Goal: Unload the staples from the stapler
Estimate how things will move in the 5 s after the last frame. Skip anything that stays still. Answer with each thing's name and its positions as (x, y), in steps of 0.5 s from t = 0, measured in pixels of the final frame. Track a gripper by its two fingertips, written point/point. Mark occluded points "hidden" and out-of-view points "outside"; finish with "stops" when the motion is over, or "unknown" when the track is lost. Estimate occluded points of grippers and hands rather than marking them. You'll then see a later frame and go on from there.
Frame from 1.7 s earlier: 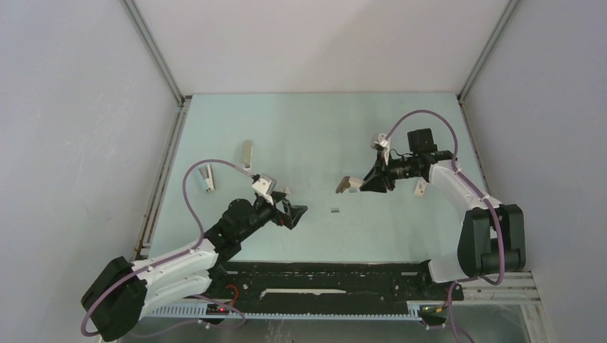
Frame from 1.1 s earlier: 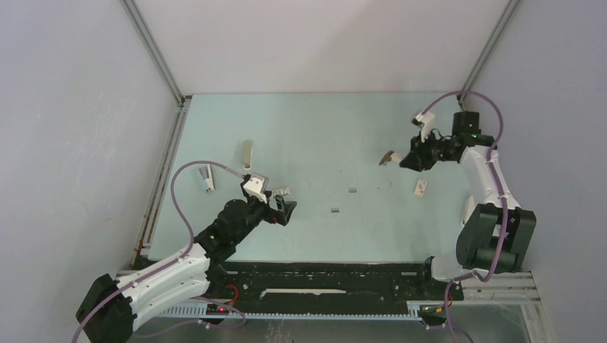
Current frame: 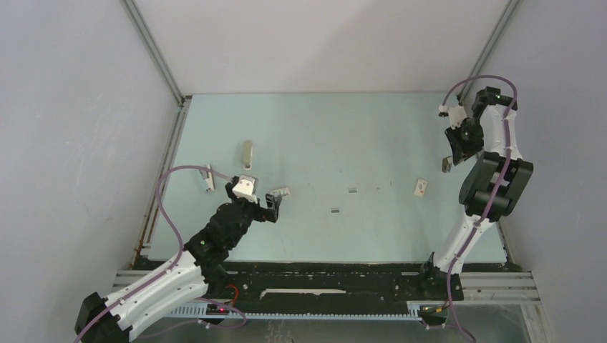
brown and beige stapler: (448, 164) (435, 158) (427, 156) stops
robot's left gripper: (254, 189)/(280, 196) (254, 189)/(279, 196) (254, 189)/(279, 196) (253, 188)/(279, 195) (249, 185)/(275, 190) (235, 177)/(261, 177) (218, 177)/(242, 170) (182, 179)/(202, 163) (190, 188)/(201, 175) (195, 185)/(203, 175) (194, 182)/(201, 174)
robot's right gripper: (456, 163)/(461, 161) (440, 155)/(444, 152) (429, 152)/(433, 150) (427, 157)/(432, 155) (428, 163)/(444, 158) (424, 155)/(444, 146) (380, 187)/(390, 174) (376, 192)/(382, 176) stops

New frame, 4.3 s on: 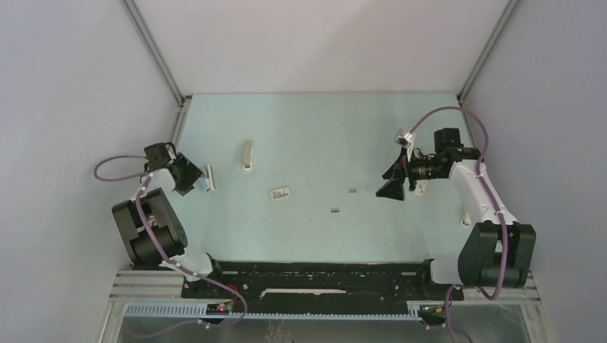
light blue and white stapler: (207, 178) (207, 178) (207, 178) (207, 178) (212, 180) (236, 191) (251, 202) (265, 207) (279, 209) (286, 212) (289, 213)
robot's left gripper: (193, 186)/(203, 175) (195, 183)/(202, 174) (195, 181)/(201, 174) (198, 178)/(201, 174) (202, 179)/(204, 177) (228, 190)/(230, 188) (244, 200)/(247, 198) (251, 209)/(254, 208) (270, 208)/(273, 207) (278, 210)/(280, 209) (280, 209)/(282, 208)
robot's right gripper: (377, 193)/(383, 177) (376, 194)/(382, 178) (376, 194)/(382, 179) (376, 195)/(381, 180) (376, 195)/(381, 180) (369, 199)/(372, 184) (344, 210)/(345, 196) (305, 212)/(310, 202) (287, 213)/(297, 209) (283, 207)/(292, 205) (287, 203)/(291, 203)

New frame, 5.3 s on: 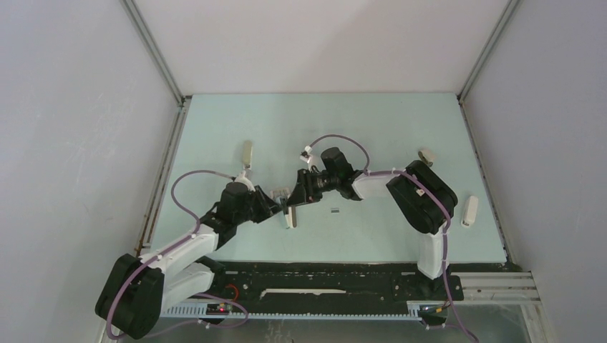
light blue and white stapler: (289, 212) (291, 210) (306, 206) (328, 200) (365, 209) (381, 202) (376, 201) (373, 203) (373, 202) (374, 198) (365, 191)
robot's left gripper: (280, 208)/(282, 207) (279, 207)/(287, 203) (278, 197)/(290, 193) (270, 188)/(284, 186) (268, 186)/(283, 184) (277, 180)/(290, 182) (327, 179)/(337, 182) (351, 201)/(356, 202) (353, 208)/(358, 209) (324, 180)/(339, 183) (275, 173)/(295, 172)
robot's right gripper: (286, 204)/(292, 204) (290, 202)/(293, 202) (300, 196)/(303, 195) (334, 190)/(334, 187) (362, 195)/(363, 191) (382, 191)/(385, 187) (373, 189)/(376, 188) (375, 185)/(379, 186) (377, 186)/(381, 188) (368, 192)/(371, 193) (364, 184)/(365, 185)

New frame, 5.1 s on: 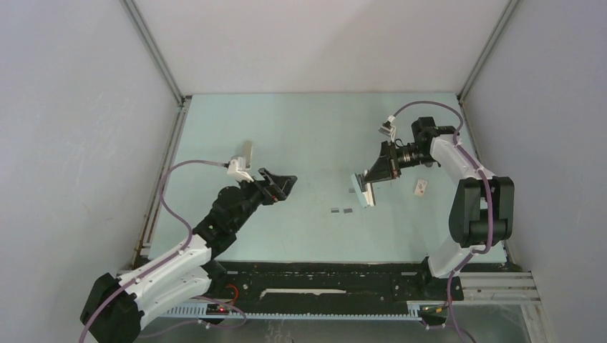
light blue and white stapler: (363, 190) (359, 167) (357, 163) (356, 158) (351, 160) (350, 162) (333, 167) (301, 168) (266, 175) (237, 185) (225, 185)
robot's left gripper: (278, 180)/(295, 176) (294, 175)/(303, 169) (309, 174)/(312, 165) (323, 172)/(324, 161) (340, 162)/(343, 152) (349, 165)/(349, 163) (345, 168)/(345, 166) (305, 172)/(306, 170) (257, 181)/(261, 178) (234, 190)/(238, 186) (221, 190)/(226, 186)
robot's right gripper: (364, 180)/(366, 180) (362, 157)/(363, 158) (360, 154)/(360, 156) (360, 147)/(361, 149) (351, 152)/(351, 154) (351, 152)/(351, 154) (350, 156)/(350, 162) (357, 171)/(359, 168) (369, 175)/(373, 170) stops

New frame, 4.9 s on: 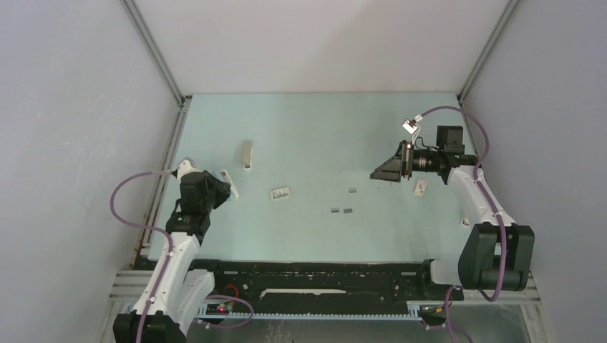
robot's left gripper: (222, 189)/(227, 185) (211, 189)/(215, 184) (211, 175)/(216, 171) (211, 180)/(219, 173) (192, 170)/(211, 155) (185, 179)/(205, 162) (202, 178)/(218, 162) (215, 178)/(228, 163) (219, 177)/(231, 162) stops
robot's right gripper: (371, 174)/(375, 170) (372, 174)/(376, 170) (374, 174)/(378, 169) (375, 173)/(380, 169) (378, 172)/(384, 167) (385, 177)/(396, 169) (392, 184)/(406, 175) (398, 191)/(415, 182) (405, 194)/(422, 185) (416, 199)/(436, 193) (437, 205)/(460, 202)

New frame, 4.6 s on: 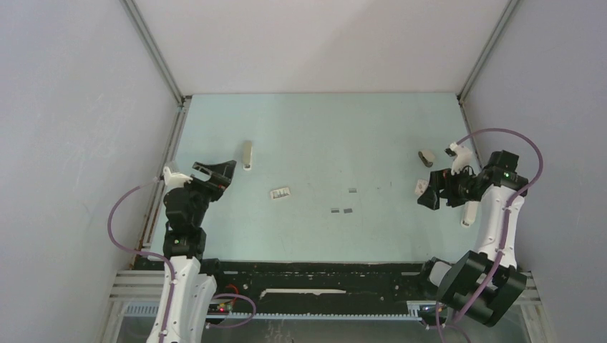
white stapler: (469, 210) (469, 210) (469, 210) (469, 210) (469, 210) (469, 210) (469, 210) (469, 210) (465, 211) (447, 208) (410, 201)
robot's right gripper: (419, 200)/(440, 195) (440, 206)/(463, 203) (451, 210)/(477, 208) (454, 210)/(479, 208) (454, 210)/(479, 209) (456, 209)/(482, 208) (461, 210)/(480, 212) (465, 210)/(474, 212) (463, 212)/(471, 213) (447, 208)/(455, 207) (409, 207)/(416, 203)

